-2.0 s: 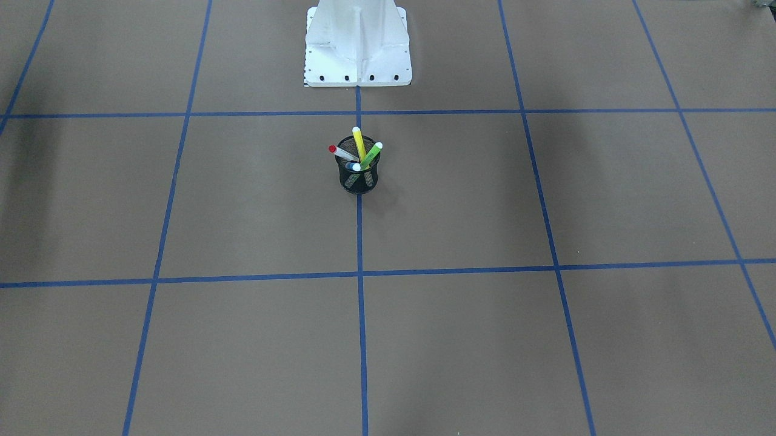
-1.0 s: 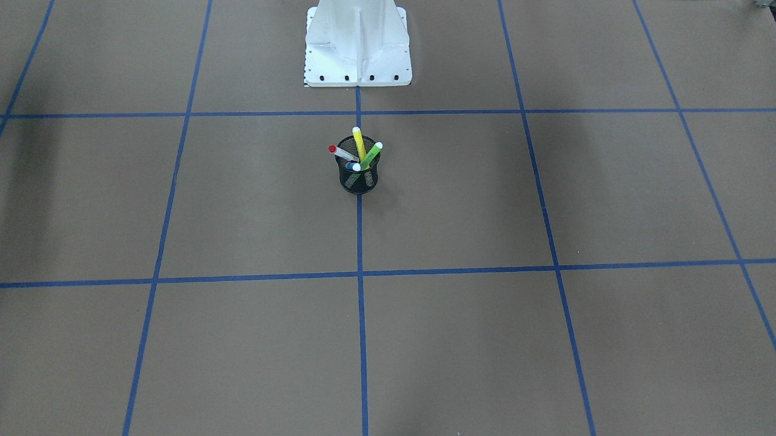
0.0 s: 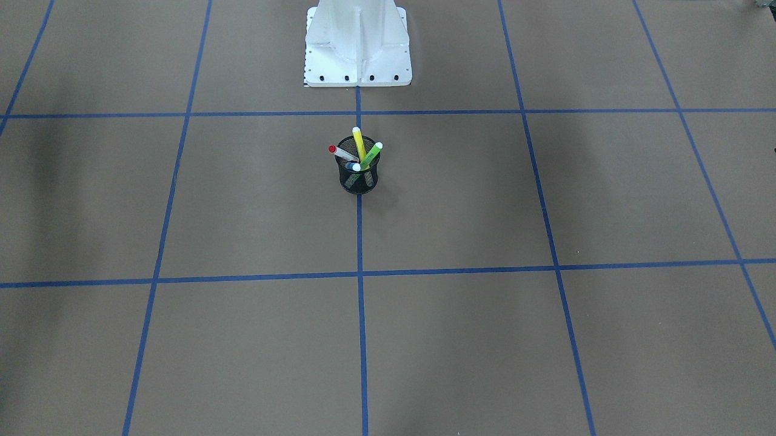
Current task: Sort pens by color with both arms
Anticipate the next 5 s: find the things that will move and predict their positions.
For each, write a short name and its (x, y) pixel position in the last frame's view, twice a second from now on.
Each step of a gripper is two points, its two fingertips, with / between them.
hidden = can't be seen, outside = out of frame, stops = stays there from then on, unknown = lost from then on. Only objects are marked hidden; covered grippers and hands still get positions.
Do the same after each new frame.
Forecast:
robot's left gripper: outside outside/(741, 172) (682, 190)/(633, 189) (555, 184)/(510, 189) (464, 171)/(418, 173) (413, 168)/(368, 167) (383, 178)/(347, 178) (366, 170)/(348, 170) stops

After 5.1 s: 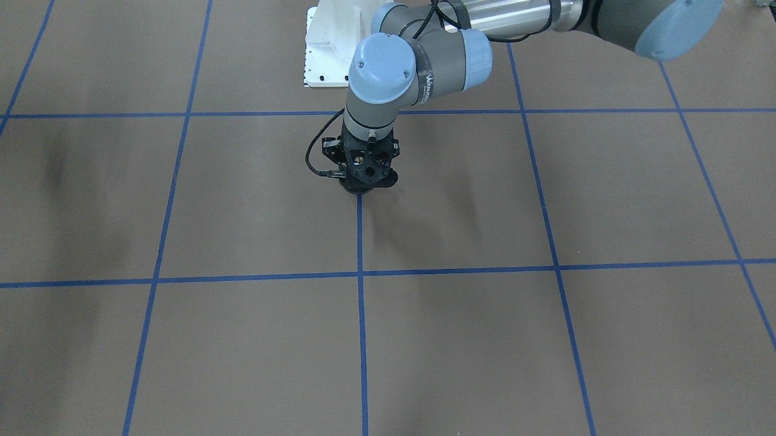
blue pen: hidden hidden hidden (344, 138) (338, 165) (327, 211) (316, 256) (309, 291) (304, 321) (300, 332) (298, 318)
robot's left gripper: (363, 168)/(350, 168) (360, 167)/(351, 167) (357, 162)/(349, 161) (357, 139)/(349, 138) (354, 130)/(345, 128) (350, 168)/(340, 167) (336, 234)/(326, 233) (303, 282)/(293, 282) (304, 310)/(294, 311) (309, 315)/(299, 316) (326, 307)/(280, 308)

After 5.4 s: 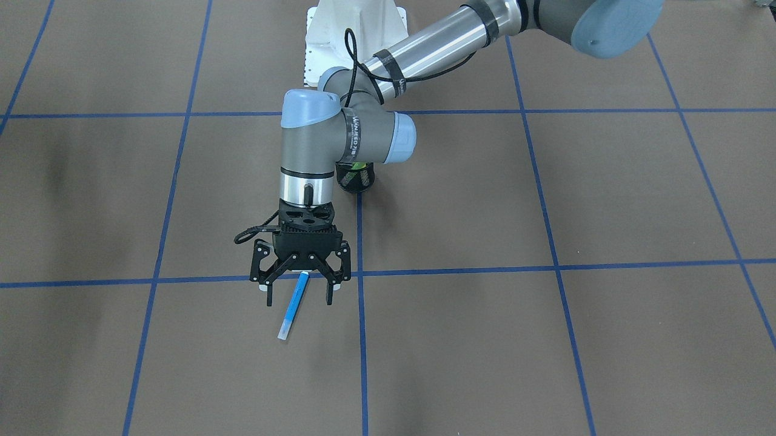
robot's left gripper: (326, 303)/(272, 303) (318, 292)/(261, 288) (399, 242)/(344, 238) (508, 205)/(455, 195) (593, 195)/(542, 178) (642, 184)/(594, 165) (651, 179)/(603, 162) stops
robot's right gripper: outside outside (23, 196)/outside (92, 191)/(41, 194) (190, 172)/(144, 172) (285, 157)/(246, 149) (336, 150)/(303, 140) (346, 156)/(319, 148) (344, 157)/(323, 151) (341, 159)/(324, 154) (337, 157)/(330, 155)

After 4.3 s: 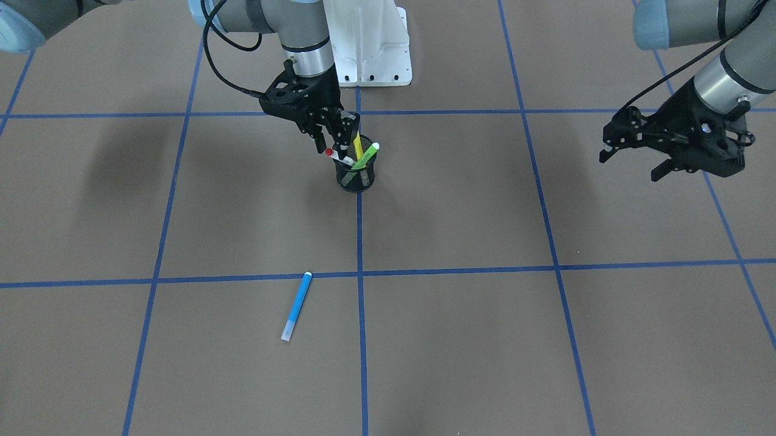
white marker with red cap: (347, 161) (346, 157) (346, 154) (336, 148) (323, 143) (315, 169) (315, 236) (314, 303) (316, 339) (320, 354) (323, 348)
robot's right gripper: (343, 158)/(323, 152) (337, 158)/(328, 156) (336, 154)/(329, 152) (325, 144)/(317, 142) (310, 125)/(302, 123) (307, 151)/(298, 150) (320, 214)/(311, 212) (319, 288)/(309, 286) (301, 354)/(291, 351) (322, 349)/(311, 346) (336, 330)/(326, 328)

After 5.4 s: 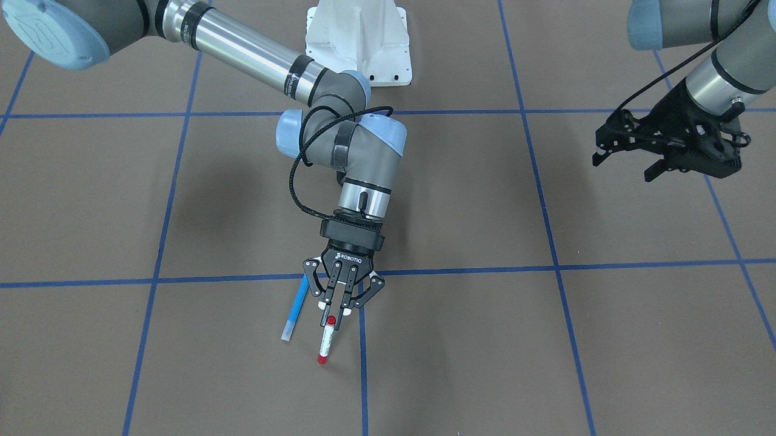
white marker with red cap: (326, 340) (325, 331) (324, 322) stops
robot's left gripper: (644, 178)/(595, 163) (643, 178)/(595, 163) (643, 178)/(595, 163) (643, 178)/(594, 163) (625, 174)/(575, 164) (544, 160)/(496, 162) (472, 132)/(424, 141) (413, 144)/(366, 157) (407, 153)/(360, 154) (409, 162)/(368, 146) (397, 154)/(374, 143)
robot's right gripper: (331, 330)/(321, 327) (331, 314)/(319, 312) (343, 296)/(322, 293) (372, 283)/(320, 278) (354, 263)/(300, 262) (306, 235)/(250, 232) (258, 216)/(203, 215) (220, 218)/(164, 218) (209, 220)/(153, 220) (205, 220)/(149, 221) (202, 218)/(146, 218)

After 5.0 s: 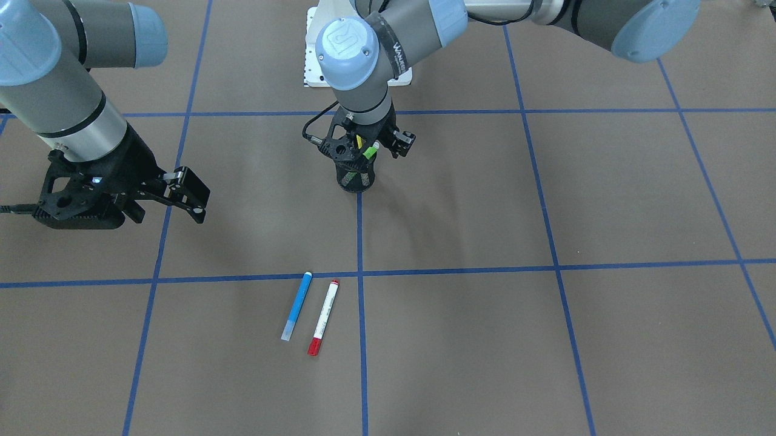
green pen: (360, 165) (360, 165) (360, 165) (360, 165) (360, 164) (360, 163) (359, 163) (358, 162) (360, 154) (364, 140) (367, 131)
yellow pen: (360, 153) (360, 153) (360, 153) (360, 153) (360, 153) (360, 153) (357, 158) (354, 163) (353, 168) (355, 173) (355, 177)
robot's left gripper: (398, 155)/(374, 143) (385, 147)/(376, 143) (385, 146)/(368, 137) (383, 145)/(367, 137) (383, 145)/(367, 137) (382, 148)/(366, 139) (380, 152)/(367, 145) (375, 148)/(368, 145) (370, 136)/(363, 132) (381, 112)/(374, 108) (392, 116)/(383, 112)

